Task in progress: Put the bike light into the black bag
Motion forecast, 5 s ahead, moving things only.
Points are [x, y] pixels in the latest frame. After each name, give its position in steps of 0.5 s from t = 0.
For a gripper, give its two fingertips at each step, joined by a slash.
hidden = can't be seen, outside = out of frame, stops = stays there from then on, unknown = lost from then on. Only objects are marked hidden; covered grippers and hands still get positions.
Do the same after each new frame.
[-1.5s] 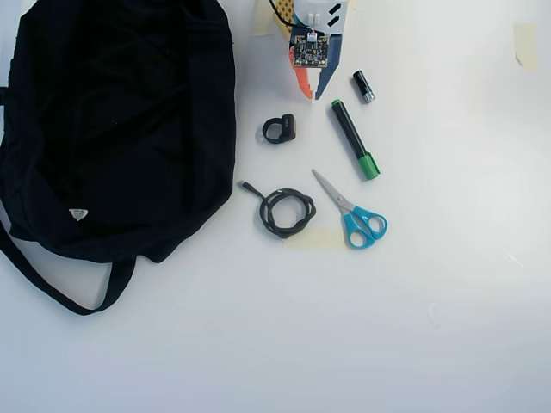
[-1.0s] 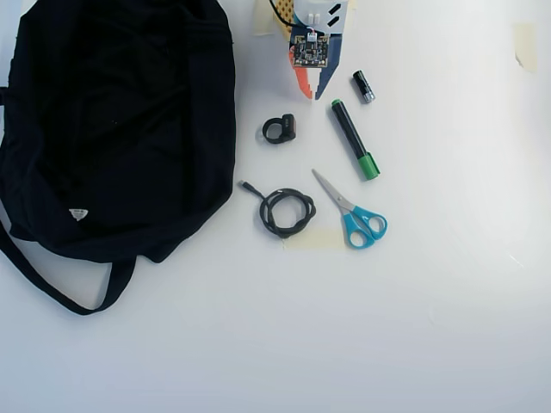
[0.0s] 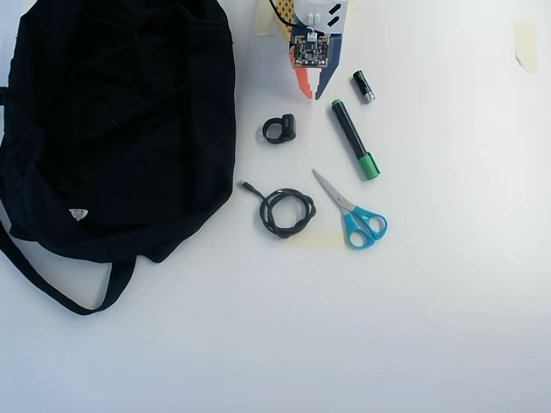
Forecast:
orange and blue gripper: [311, 98]/[317, 99] [316, 109]/[322, 110] [321, 120]/[327, 121] [326, 141]/[334, 141] [332, 176]/[342, 177] [338, 211]/[350, 212] [338, 210]/[350, 210] [336, 198]/[347, 198] [324, 148]/[331, 148] [321, 113]/[329, 111] [311, 98]/[318, 96]

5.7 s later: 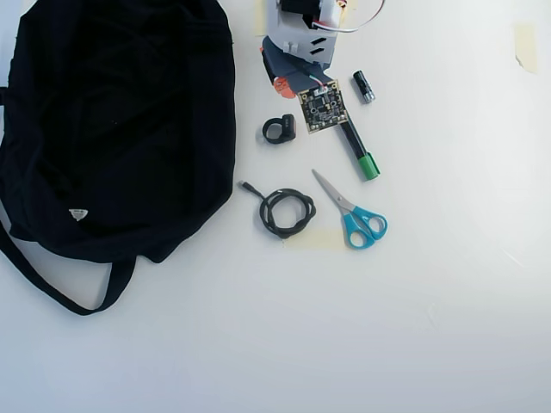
orange and blue gripper: [293, 95]/[300, 92] [289, 102]/[296, 99] [285, 109]/[292, 106] [274, 120]/[287, 113] [257, 133]/[282, 118] [240, 145]/[278, 123] [234, 146]/[277, 124] [235, 153]/[275, 129] [235, 156]/[275, 132] [243, 152]/[275, 132] [250, 149]/[275, 131]

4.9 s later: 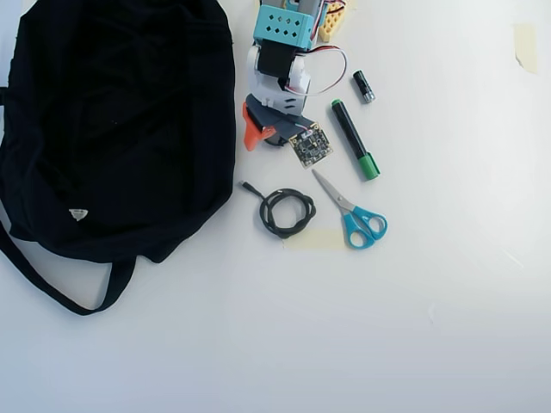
orange and blue gripper: [250, 150]/[275, 132] [252, 146]/[275, 130] [253, 146]/[275, 129] [253, 146]/[275, 130] [251, 145]/[274, 129] [250, 146]/[274, 129] [249, 149]/[275, 131] [256, 145]/[275, 131] [265, 139]/[277, 131] [272, 133]/[279, 128] [276, 126]/[284, 122]

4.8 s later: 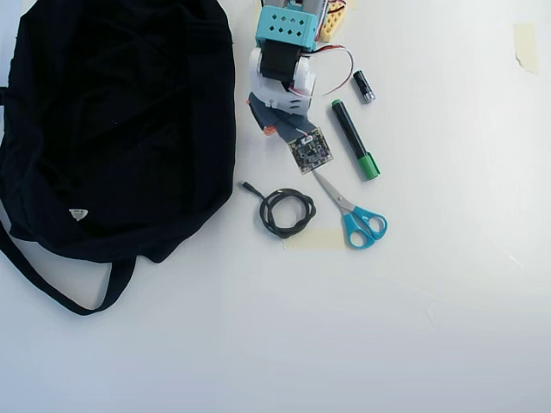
black bike light: hidden [293, 117] [307, 85] [271, 65] [179, 41] [144, 53] [117, 69] [121, 102] stops
orange and blue gripper: [275, 128]/[282, 124] [279, 123]/[288, 119] [288, 89]/[296, 87] [250, 65]/[263, 62] [162, 33]/[172, 35] [130, 49]/[137, 53] [126, 60]/[138, 69] [228, 50]/[285, 77] [312, 66]/[322, 68] [311, 88]/[317, 89] [309, 98]/[315, 99]

